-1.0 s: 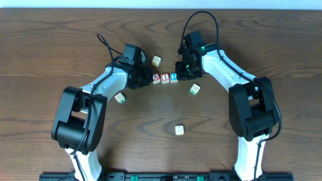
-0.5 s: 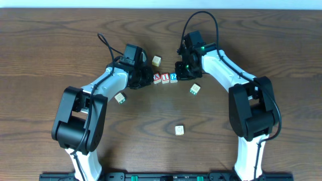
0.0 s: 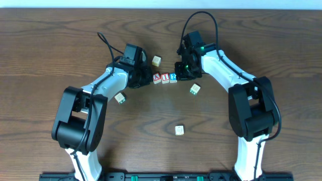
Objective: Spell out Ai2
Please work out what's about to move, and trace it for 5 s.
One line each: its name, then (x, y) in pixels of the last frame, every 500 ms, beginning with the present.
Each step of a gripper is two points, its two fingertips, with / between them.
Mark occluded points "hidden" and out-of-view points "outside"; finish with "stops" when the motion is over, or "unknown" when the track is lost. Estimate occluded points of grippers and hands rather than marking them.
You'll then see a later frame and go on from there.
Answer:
robot's left gripper: (150, 79)/(151, 79) (150, 76)/(151, 76) (151, 75)/(151, 75) (151, 75)/(151, 75) (151, 75)/(151, 75) (138, 74)/(139, 74) (125, 70)/(125, 70) (117, 78)/(117, 78) (110, 98)/(111, 99) (104, 123)/(112, 125) (95, 121)/(122, 128)
robot's right gripper: (179, 78)/(179, 78) (179, 78)/(179, 78) (179, 78)/(179, 78) (176, 79)/(176, 79) (176, 79)/(176, 79) (189, 76)/(189, 76) (210, 59)/(210, 59) (202, 64)/(202, 64) (212, 80)/(212, 80) (221, 121)/(238, 119) (216, 121)/(245, 119)

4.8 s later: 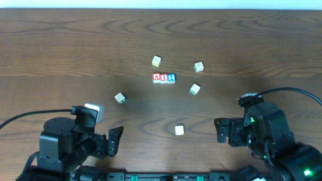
robot's left gripper: (95, 120)/(122, 128) (95, 121)/(122, 128) (72, 115)/(102, 117) (79, 117)/(105, 117) (81, 115)/(107, 116) stops
robot's right gripper: (216, 121)/(245, 119) (216, 121)/(245, 119) (215, 121)/(245, 119) (215, 121)/(245, 119) (215, 121)/(245, 119) (215, 121)/(245, 119) (219, 110)/(249, 106) (229, 109)/(259, 105) (218, 121)/(244, 115) (216, 123)/(241, 117) (216, 123)/(241, 117)

